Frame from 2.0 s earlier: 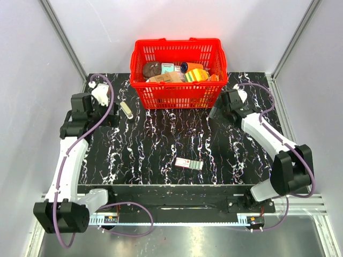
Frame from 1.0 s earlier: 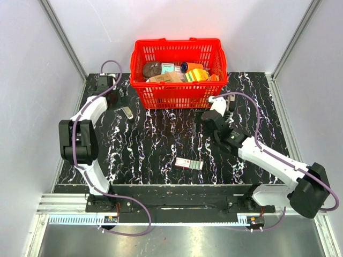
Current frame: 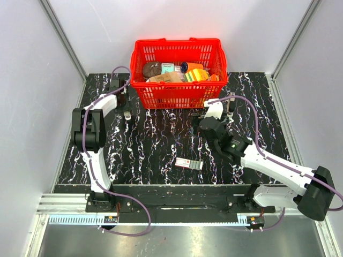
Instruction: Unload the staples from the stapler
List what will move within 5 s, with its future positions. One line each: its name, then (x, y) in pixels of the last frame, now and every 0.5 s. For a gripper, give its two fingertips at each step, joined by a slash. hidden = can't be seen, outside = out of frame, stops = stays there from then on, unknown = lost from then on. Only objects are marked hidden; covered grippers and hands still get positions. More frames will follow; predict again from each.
small beige stapler: (126, 110) (126, 121) (136, 135) (145, 142) (147, 145) stops
left gripper: (123, 110)/(130, 109) (123, 122)/(130, 121) (131, 136)/(140, 137) (140, 142)/(148, 144) (139, 138)/(146, 135) (131, 122)/(133, 108) (122, 130)/(119, 111) (118, 138)/(115, 118) (118, 141)/(115, 121) (117, 142)/(115, 123) (123, 142)/(120, 123)
right gripper: (193, 133)/(210, 137) (191, 135)/(208, 138) (191, 138)/(207, 141) (191, 141)/(206, 144) (185, 138)/(200, 142) (171, 131)/(186, 136) (146, 139)/(162, 141) (136, 146)/(153, 146) (136, 147)/(152, 147) (141, 147)/(151, 147) (145, 146)/(153, 147)

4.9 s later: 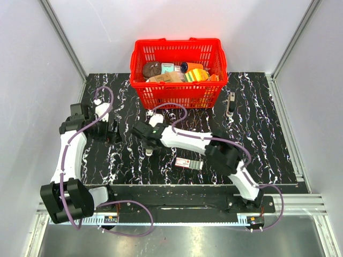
small beige stapler: (150, 145) (147, 136) (145, 132) (145, 132) (145, 135) (147, 140) (152, 142) (152, 145) (146, 146) stops
left gripper: (121, 141)/(118, 123) (134, 148)/(131, 128) (140, 150)/(138, 131) (139, 148)/(137, 131) (139, 147)/(138, 131) (138, 146)/(138, 133) (136, 149)/(137, 135) (137, 153)/(138, 140) (137, 158)/(139, 144) (134, 157)/(139, 145) (132, 157)/(138, 145)
right gripper: (145, 147)/(154, 148) (144, 138)/(151, 141) (142, 134)/(149, 138) (142, 134)/(149, 139) (144, 138)/(149, 142) (145, 144)/(151, 148) (149, 148)/(156, 151) (150, 150)/(157, 153) (144, 152)/(152, 154) stops

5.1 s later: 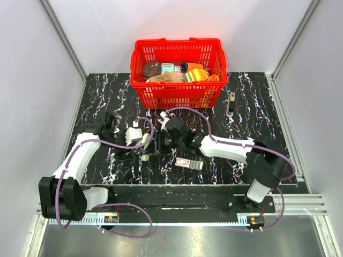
small beige stapler: (145, 147) (144, 146) (144, 145) (146, 144) (147, 144) (144, 143) (150, 146) (152, 151) (137, 157) (135, 158) (131, 157)
left gripper: (132, 157)/(138, 145) (132, 151)/(137, 141) (133, 144)/(137, 139) (138, 141)/(141, 135) (141, 140)/(142, 135) (136, 147)/(140, 137) (130, 138)/(122, 126) (125, 130)/(111, 116) (121, 124)/(108, 110) (119, 122)/(106, 107) (117, 121)/(105, 106)
right gripper: (143, 153)/(151, 155) (143, 152)/(150, 154) (143, 152)/(150, 154) (144, 151)/(153, 152) (146, 150)/(154, 150) (144, 149)/(152, 150) (149, 152)/(157, 152) (150, 156)/(159, 155) (134, 156)/(144, 154) (131, 156)/(141, 155) (124, 154)/(138, 152)

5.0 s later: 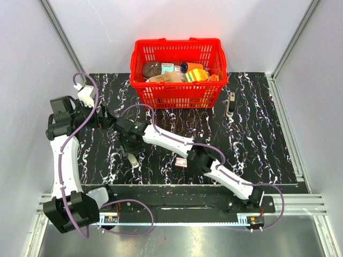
black and gray stapler: (231, 104) (231, 104) (231, 104) (231, 104) (231, 105) (232, 105) (231, 112) (206, 133) (178, 131) (170, 129) (168, 127)
left gripper: (117, 120)/(105, 106) (119, 123)/(108, 108) (130, 136)/(132, 117) (132, 130)/(132, 111) (133, 130)/(133, 112) (132, 133)/(133, 114) (132, 134)/(132, 115) (141, 140)/(144, 123) (160, 146)/(158, 130) (163, 149)/(160, 132) (165, 148)/(162, 130)
right gripper: (124, 154)/(138, 152) (133, 146)/(150, 144) (198, 111)/(213, 116) (216, 109)/(232, 114) (224, 105)/(236, 108) (227, 106)/(235, 107) (227, 113)/(235, 114) (202, 137)/(210, 139) (177, 137)/(183, 141) (168, 136)/(174, 141) (166, 134)/(172, 141)

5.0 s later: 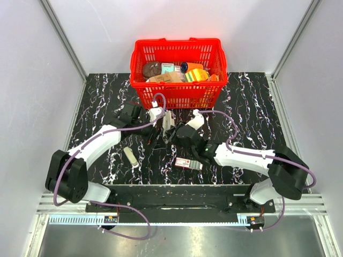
black and gray stapler: (168, 127) (167, 126) (168, 124) (170, 124) (174, 126) (177, 132) (179, 132) (183, 126) (203, 131) (205, 137) (205, 138)
left gripper: (165, 148)/(162, 130) (165, 146)/(163, 129) (160, 142)/(161, 129) (157, 136)/(163, 125) (163, 130)/(168, 121) (168, 131)/(172, 123) (171, 130)/(175, 122) (170, 147)/(176, 133) (161, 140)/(162, 124) (147, 136)/(143, 119) (140, 137)/(137, 120)
right gripper: (166, 134)/(172, 141) (164, 134)/(170, 142) (163, 137)/(169, 144) (167, 141)/(174, 150) (173, 145)/(181, 153) (179, 151)/(187, 158) (181, 152)/(189, 158) (182, 137)/(188, 145) (199, 138)/(206, 142) (201, 142)/(209, 144) (196, 142)/(209, 145)

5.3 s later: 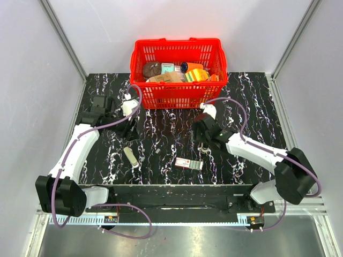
left gripper: (138, 139)/(135, 121) (132, 137)/(129, 119) (129, 136)/(124, 119) (128, 135)/(123, 118) stops
right gripper: (193, 141)/(209, 146) (169, 149)/(182, 154) (157, 152)/(169, 158) (155, 150)/(166, 155) (155, 149)/(164, 153) (155, 149)/(163, 152) (156, 147)/(162, 149) (159, 145)/(163, 147) (162, 143)/(166, 145) (179, 151)/(183, 152) (192, 159)/(196, 160)

